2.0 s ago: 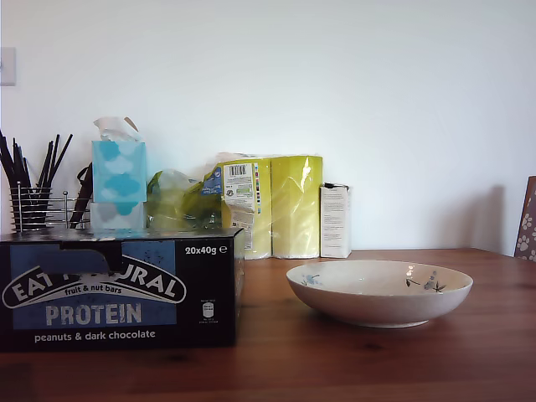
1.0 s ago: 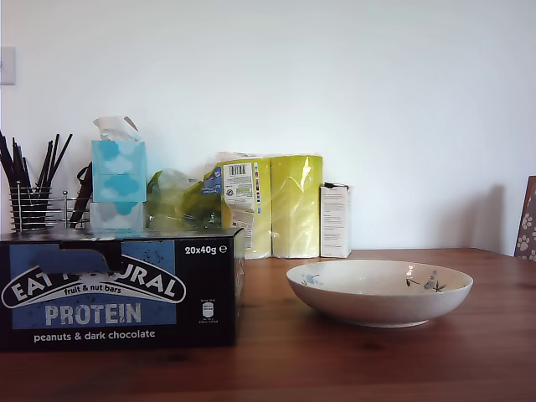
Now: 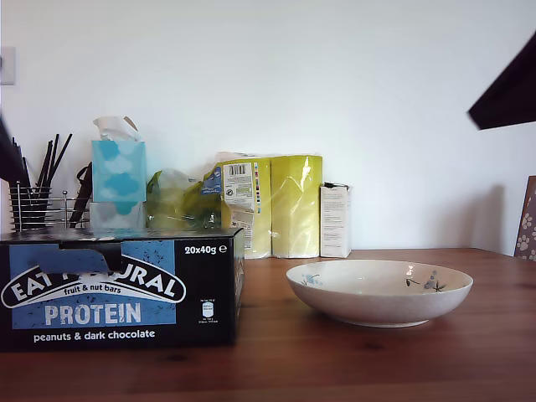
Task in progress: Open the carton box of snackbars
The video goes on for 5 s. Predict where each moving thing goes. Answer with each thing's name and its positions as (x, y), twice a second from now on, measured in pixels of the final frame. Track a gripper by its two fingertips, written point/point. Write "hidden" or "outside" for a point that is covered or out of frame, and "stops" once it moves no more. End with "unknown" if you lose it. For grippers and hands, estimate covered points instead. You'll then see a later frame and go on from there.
left gripper: (18, 180)/(23, 175) (76, 213)/(84, 197) (91, 232)/(101, 215) (95, 248)/(107, 233) (99, 248)/(108, 235) (104, 247)/(108, 237) (87, 236)/(92, 225) (57, 211)/(62, 204) (50, 227)/(55, 221) (48, 232)/(81, 224) (21, 246)/(95, 234)
right gripper: (479, 129)/(468, 112) (437, 153)/(426, 139) (424, 153)/(413, 138) (418, 146)/(408, 131) (418, 146)/(408, 131) (418, 146)/(408, 131) (419, 147)/(409, 132) (423, 151)/(413, 137) (426, 154)/(416, 140) stops

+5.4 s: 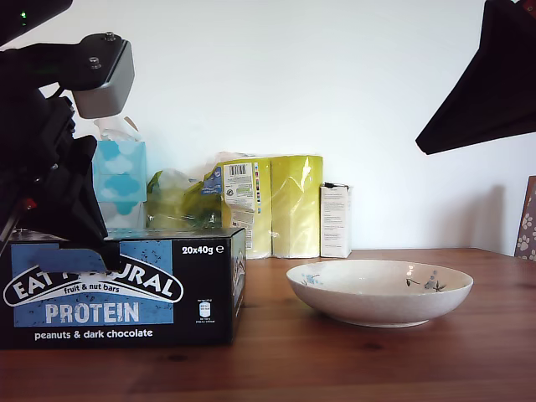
black and blue snack bar carton: (121, 288) (122, 270) (124, 262) (124, 275) (124, 274) (123, 267) (125, 244) (126, 227) (125, 226) (124, 227) (125, 230)
left gripper: (0, 257)/(106, 241) (16, 217)/(120, 201) (78, 150)/(139, 140) (118, 184)/(127, 166) (110, 220)/(136, 211) (111, 235)/(142, 231) (98, 177)/(134, 174) (90, 139)/(130, 133) (67, 126)/(124, 125) (18, 80)/(109, 96) (37, 73)/(118, 92)

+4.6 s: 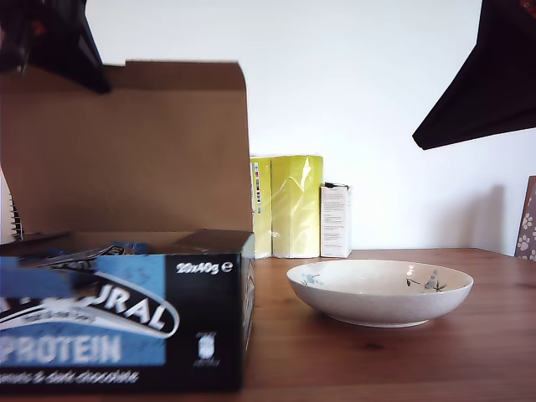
black and blue snack bar carton: (124, 228) (125, 231) (127, 238) (128, 261) (129, 288) (130, 274) (128, 254) (127, 236) (127, 236) (127, 237) (130, 292)
left gripper: (8, 71)/(106, 90) (44, 74)/(121, 92) (83, 94)/(135, 100) (116, 150)/(152, 142) (112, 198)/(139, 190) (97, 159)/(118, 153) (78, 106)/(92, 100) (51, 58)/(59, 50) (28, 79)/(36, 71) (115, 129)/(121, 124) (127, 206)/(133, 201)
right gripper: (423, 149)/(413, 136) (423, 149)/(413, 136) (422, 149)/(412, 136) (425, 154)/(415, 141) (425, 155)/(415, 142) (420, 146)/(411, 133) (414, 135)/(404, 121) (407, 121)/(398, 107) (403, 131)/(394, 118) (403, 131)/(395, 118) (406, 136)/(397, 122)

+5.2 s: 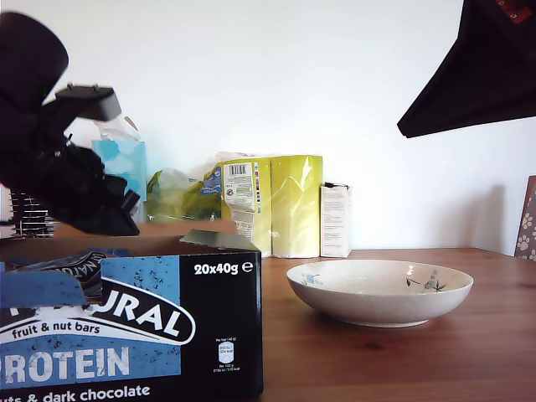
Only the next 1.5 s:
black and blue snack bar carton: (131, 314) (131, 312) (129, 271) (129, 271)
left gripper: (132, 236)/(137, 231) (137, 234)/(142, 228) (131, 147)/(137, 140) (84, 89)/(90, 82)
right gripper: (407, 137)/(398, 124) (407, 137)/(398, 124) (410, 112)/(402, 100) (492, 57)/(484, 44)

